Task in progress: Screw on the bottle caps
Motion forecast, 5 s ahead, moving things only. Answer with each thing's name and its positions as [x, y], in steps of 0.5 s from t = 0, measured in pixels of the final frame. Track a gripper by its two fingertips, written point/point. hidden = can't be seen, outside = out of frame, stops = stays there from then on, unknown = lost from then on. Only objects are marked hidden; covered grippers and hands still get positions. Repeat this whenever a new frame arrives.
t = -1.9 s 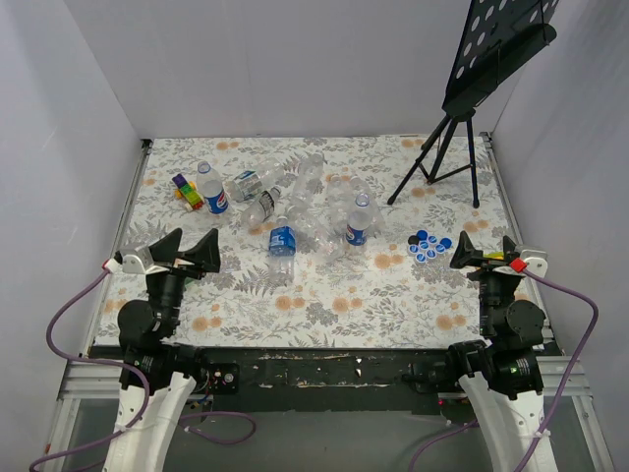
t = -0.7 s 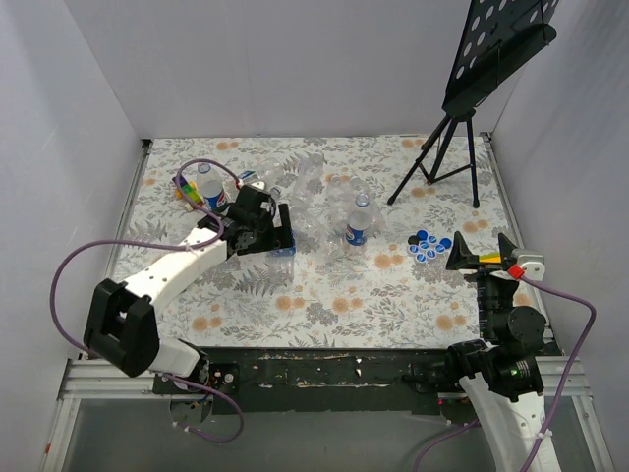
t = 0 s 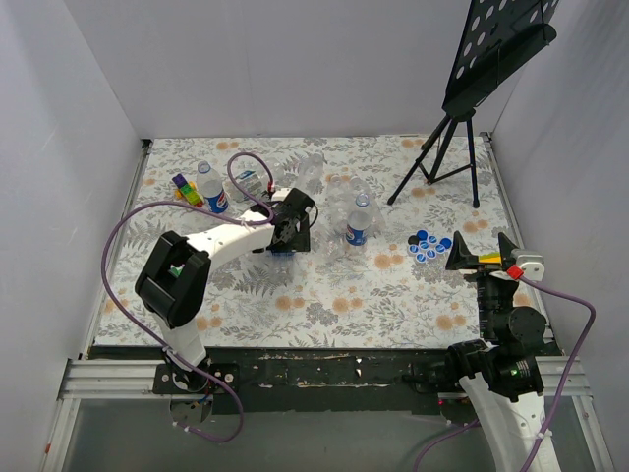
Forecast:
clear bottle with blue label: [282, 252] [282, 252] [281, 249] [276, 239] [268, 241] [265, 268] [292, 263] [300, 265] [300, 270] [300, 274] [299, 286]
robot's left gripper: [262, 249]/[296, 248] [265, 255]/[295, 254] [267, 260]/[291, 259] [265, 237]/[289, 240] [261, 241]/[281, 260] [262, 259]/[278, 284] [290, 257]/[301, 284] [300, 260]/[308, 287] [300, 264]/[308, 291] [301, 265]/[309, 297] [304, 268]/[312, 304]
robot's right gripper: [458, 231]/[499, 232] [458, 231]/[499, 232] [458, 231]/[499, 232] [458, 232]/[498, 233] [433, 233]/[470, 231] [408, 258]/[430, 257] [386, 241]/[402, 221] [348, 258]/[351, 227] [317, 262]/[320, 241] [317, 254]/[318, 245] [307, 266]/[308, 257]

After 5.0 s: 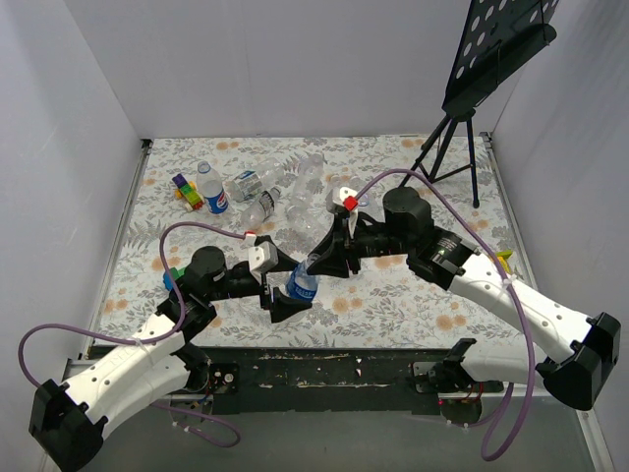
clear bottle with blue label: [299, 287] [298, 289] [297, 288] [291, 271] [286, 263] [284, 262] [283, 261] [282, 260] [285, 263] [290, 270] [294, 289]
robot's left gripper: [304, 268]/[312, 304] [306, 269]/[314, 303] [308, 274]/[313, 299] [294, 260]/[307, 281] [286, 254]/[301, 274] [282, 250]/[298, 270] [281, 250]/[297, 270] [281, 251]/[297, 270] [282, 251]/[298, 271] [293, 263]/[304, 285] [303, 277]/[308, 303]
robot's right gripper: [306, 267]/[307, 258] [303, 271]/[304, 261] [303, 270]/[304, 260] [324, 256]/[344, 228] [414, 228]/[450, 227] [415, 254]/[439, 257] [416, 260]/[431, 262] [415, 259]/[430, 261] [417, 256]/[426, 257] [416, 247]/[425, 248] [380, 230]/[388, 225]

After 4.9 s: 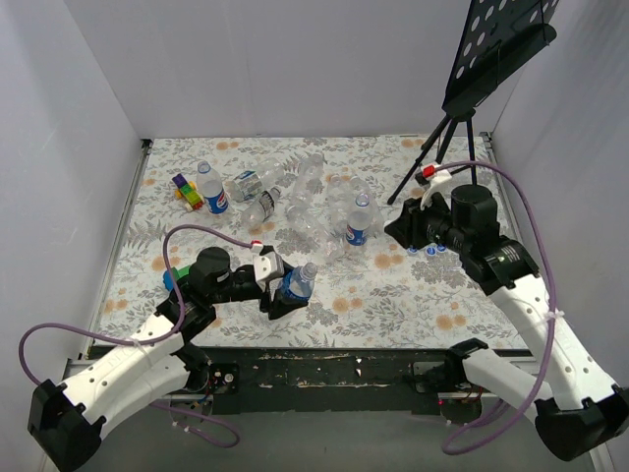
clear bottle with blue label: [294, 288] [292, 292] [292, 295] [293, 298] [293, 299] [295, 292] [297, 283] [300, 273] [304, 281] [306, 288] [306, 289]
blue bottle cap: hidden [336, 265] [319, 272] [316, 280] [316, 282] [315, 275] [314, 263] [314, 252] [321, 261] [324, 268] [324, 270]
robot's left gripper: [303, 276]/[308, 302] [300, 279]/[305, 307] [300, 282]/[305, 309] [300, 285]/[304, 312] [303, 284]/[305, 311] [302, 281]/[306, 307] [296, 266]/[306, 290] [300, 260]/[310, 284] [309, 270]/[316, 295] [313, 278]/[317, 303] [314, 281]/[317, 306]
robot's right gripper: [387, 227]/[395, 223] [334, 271]/[337, 260] [314, 279]/[315, 267] [313, 288]/[313, 276] [313, 288]/[312, 276] [313, 284]/[314, 272] [308, 262]/[316, 256] [317, 251]/[336, 236] [322, 272]/[332, 240] [332, 280]/[329, 248] [329, 281]/[324, 256]

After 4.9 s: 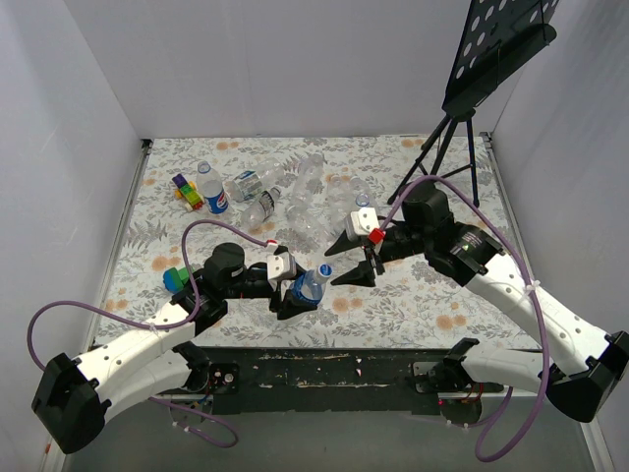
blue bottle cap: [324, 270] [325, 270] [324, 263] [322, 257] [321, 256] [328, 273] [326, 271] [324, 269] [322, 265] [322, 258] [323, 265]
robot's left gripper: [314, 280]/[317, 306] [316, 281]/[318, 307] [316, 281]/[319, 307] [308, 269]/[317, 292] [308, 268]/[316, 291] [318, 287]/[319, 312] [319, 288]/[319, 313] [317, 291]/[318, 315] [309, 273]/[316, 297] [310, 269]/[317, 294] [314, 279]/[318, 304]
robot's right gripper: [330, 281]/[325, 254] [326, 280]/[321, 261] [324, 277]/[321, 265] [318, 261]/[324, 253] [322, 263]/[338, 240] [330, 284]/[329, 252] [329, 285]/[327, 269] [326, 285]/[324, 272] [324, 268]/[326, 258] [326, 272]/[330, 250] [328, 277]/[328, 250]

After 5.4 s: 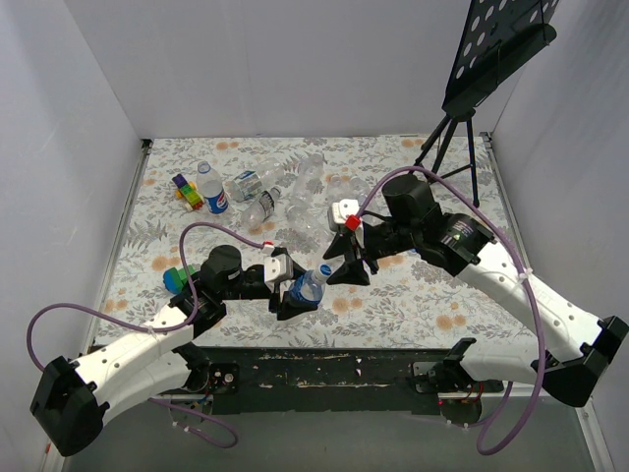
clear bottle with blue label: [306, 290] [307, 290] [308, 289] [307, 285] [305, 277] [305, 277] [308, 291] [311, 300] [311, 299] [311, 276] [313, 267]
blue bottle cap: [324, 270] [326, 269] [326, 268] [325, 264] [322, 255] [322, 255] [327, 271] [330, 280] [330, 278] [329, 255] [331, 247]
robot's left gripper: [315, 280]/[318, 306] [315, 280]/[318, 306] [315, 280]/[319, 305] [314, 281]/[318, 305] [307, 266]/[316, 290] [309, 268]/[317, 292] [320, 292]/[320, 317] [321, 292]/[320, 317] [321, 292]/[320, 317] [311, 261]/[320, 285] [311, 249]/[322, 273]
robot's right gripper: [326, 281]/[323, 258] [325, 276]/[323, 265] [327, 275]/[326, 264] [326, 276]/[325, 265] [321, 260]/[325, 252] [328, 261]/[338, 238] [335, 283]/[330, 257] [334, 289]/[327, 271] [330, 285]/[327, 275] [325, 257]/[329, 249] [327, 254]/[341, 240]

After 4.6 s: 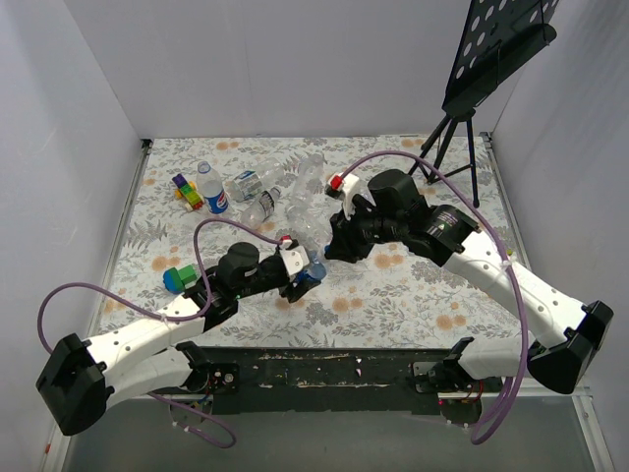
clear bottle with blue label: [311, 270] [313, 267] [319, 288] [319, 290] [319, 292] [320, 290] [320, 287] [321, 294] [321, 302] [320, 298] [316, 288]
blue bottle cap: [328, 250] [331, 247] [340, 267] [340, 270] [339, 272] [339, 271] [339, 269] [340, 278] [341, 285] [338, 278] [334, 270]
robot's left gripper: [311, 257]/[321, 281] [313, 252]/[323, 276] [328, 281]/[327, 304] [329, 286]/[325, 309] [330, 286]/[325, 310] [321, 271]/[326, 296] [306, 258]/[319, 280] [330, 282]/[330, 308] [334, 296]/[330, 322] [334, 294]/[329, 319] [322, 269]/[329, 294]
robot's right gripper: [326, 253]/[331, 247] [330, 253]/[343, 237] [343, 268]/[344, 244] [339, 278]/[335, 257] [338, 281]/[336, 268] [330, 267]/[332, 258] [321, 259]/[333, 248] [335, 272]/[339, 243] [340, 293]/[334, 264] [338, 297]/[333, 276] [328, 271]/[331, 261]

